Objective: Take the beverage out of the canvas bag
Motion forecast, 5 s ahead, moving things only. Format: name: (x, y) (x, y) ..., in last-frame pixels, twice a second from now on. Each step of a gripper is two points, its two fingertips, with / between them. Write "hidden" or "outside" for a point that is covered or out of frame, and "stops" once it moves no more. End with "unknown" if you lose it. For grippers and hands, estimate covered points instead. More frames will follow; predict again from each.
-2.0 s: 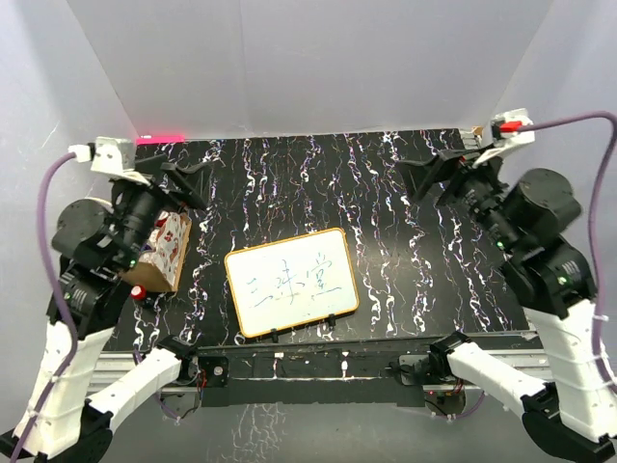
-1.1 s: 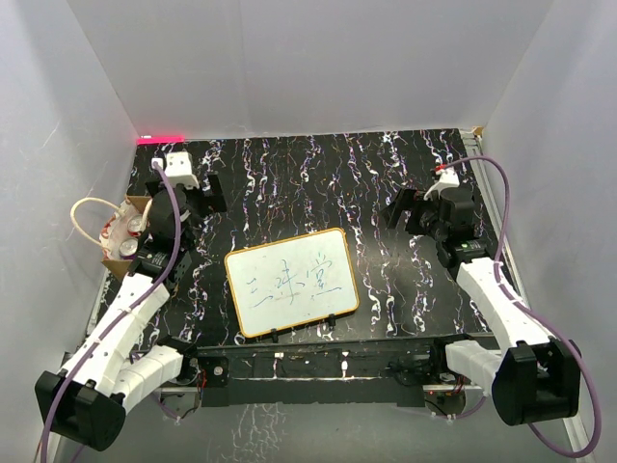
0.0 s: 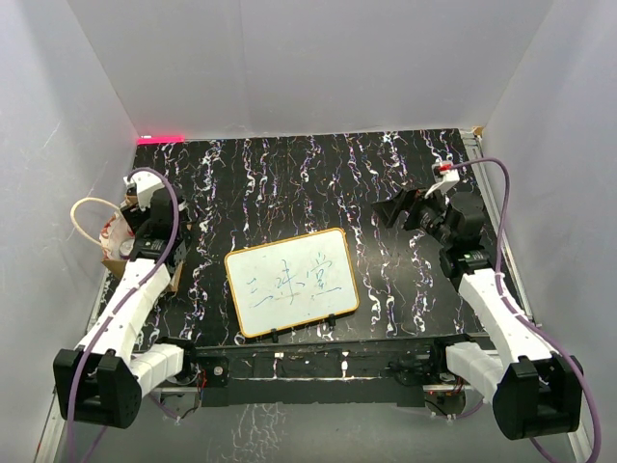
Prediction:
canvas bag with rope handles: (146, 244) (147, 242) (180, 230) (228, 210) (276, 196) (290, 198) stops
purple soda can: (133, 251) hidden hidden hidden hidden hidden (274, 203) stops
purple soda can: hidden hidden (211, 218) (234, 210) hidden hidden (296, 206) stops
robot's left gripper: (140, 223)/(165, 210) (183, 206)/(184, 206) (225, 192)/(226, 191) (296, 182)/(297, 183) (342, 208)/(342, 209) (326, 199)/(349, 212) (227, 148)/(261, 146) (230, 174)/(256, 172) (245, 180)/(256, 179) (249, 176)/(252, 176) (252, 176)/(253, 176)
robot's right gripper: (372, 203)/(398, 200) (350, 211)/(372, 206) (349, 209)/(371, 205) (352, 209)/(377, 207) (365, 203)/(393, 203) (377, 188)/(409, 189) (356, 178)/(386, 177) (295, 160)/(326, 153) (276, 181)/(306, 172) (281, 180)/(306, 173) (283, 184)/(303, 178)

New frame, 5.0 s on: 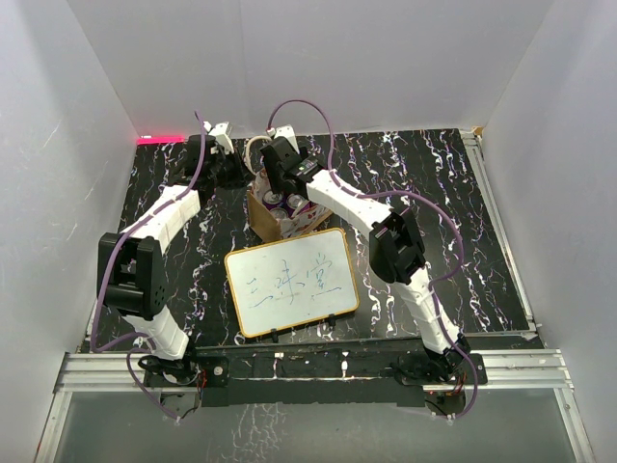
red cola can: hidden hidden hidden hidden (292, 189) (292, 189) hidden hidden (284, 181) (292, 151) (364, 153)
robot's right gripper: (283, 184)/(303, 178) (281, 184)/(305, 177) (282, 181)/(298, 177) (279, 180)/(296, 174) (287, 173)/(301, 169) (282, 185)/(304, 175) (284, 196)/(306, 181) (284, 196)/(302, 183) (273, 182)/(292, 168) (277, 140)/(302, 130) (342, 135)/(370, 132)

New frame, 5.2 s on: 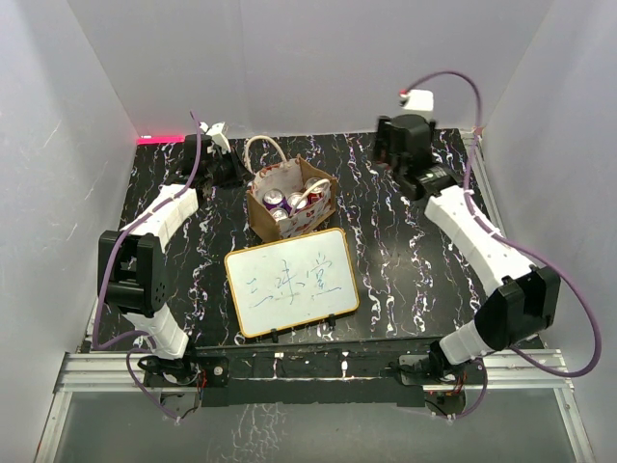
red cola can: (388, 154) (400, 174) (400, 179) (402, 178) (402, 178) hidden hidden (402, 178) stops
robot's right gripper: (381, 142)/(409, 144) (404, 177)/(427, 182) (397, 173)/(419, 176) (393, 167)/(423, 172) (385, 181)/(416, 187) (351, 172)/(381, 173) (313, 157)/(344, 151) (266, 191)/(292, 179) (260, 206)/(286, 191) stops

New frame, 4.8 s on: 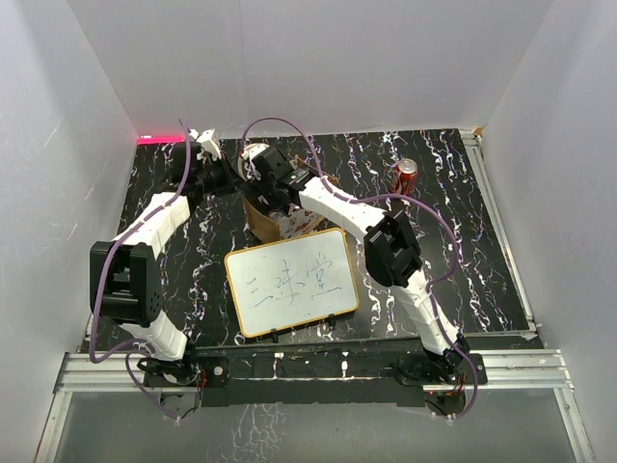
purple soda can: hidden hidden (270, 188) (272, 172) (298, 166) (347, 174) (376, 182) stops
robot's right gripper: (261, 210)/(285, 191) (263, 207)/(279, 194) (259, 189)/(277, 176) (260, 161)/(283, 149) (289, 138)/(316, 128) (369, 146)/(395, 145) (369, 172)/(392, 172) (367, 171)/(389, 170) (367, 172)/(389, 171) (360, 166)/(390, 165) (339, 159)/(369, 158)

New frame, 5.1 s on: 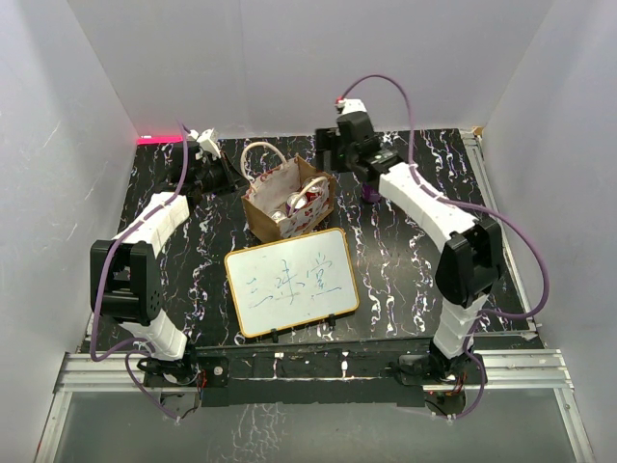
red cola can: (311, 194) (311, 194) (311, 194) (311, 194) (311, 194) (311, 194) (309, 193) (307, 192) (306, 190) (306, 184) (307, 179)
robot's left gripper: (247, 182)/(248, 181) (248, 182)/(249, 181) (248, 182)/(249, 181) (248, 182)/(249, 181) (248, 182)/(249, 181) (248, 182)/(249, 182) (249, 182)/(250, 182) (250, 183)/(251, 183) (260, 185)/(261, 185) stops
robot's right gripper: (317, 161)/(348, 159) (279, 175)/(306, 169) (292, 186)/(321, 179) (296, 187)/(326, 180) (300, 188)/(329, 181) (301, 187)/(329, 181) (304, 185)/(325, 180) (298, 185)/(319, 181) (294, 184)/(315, 182) (294, 170)/(315, 169) (310, 163)/(328, 172)

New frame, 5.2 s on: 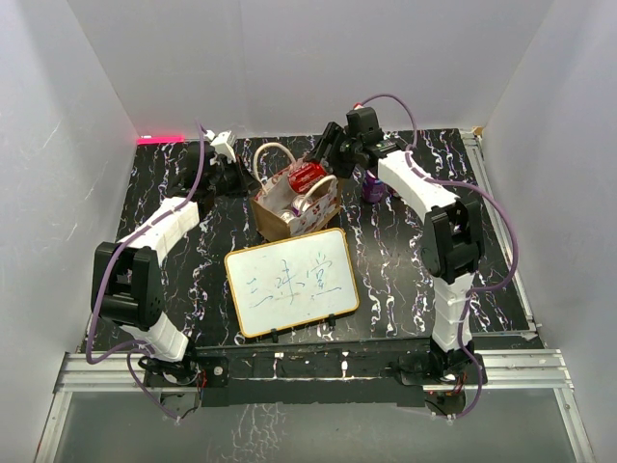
red cola can: (308, 176) (341, 147) (436, 144) (454, 182) (448, 185) (439, 178) (434, 176) (433, 180) stops
robot's right gripper: (308, 159)/(325, 170) (342, 131)/(354, 146) (447, 126)/(457, 146) (462, 167)/(477, 184) (452, 176)/(468, 192) (441, 161)/(460, 172) (432, 163)/(452, 171) (431, 167)/(452, 174) (429, 160)/(457, 170) (384, 149)/(415, 153) (289, 153)/(318, 143)

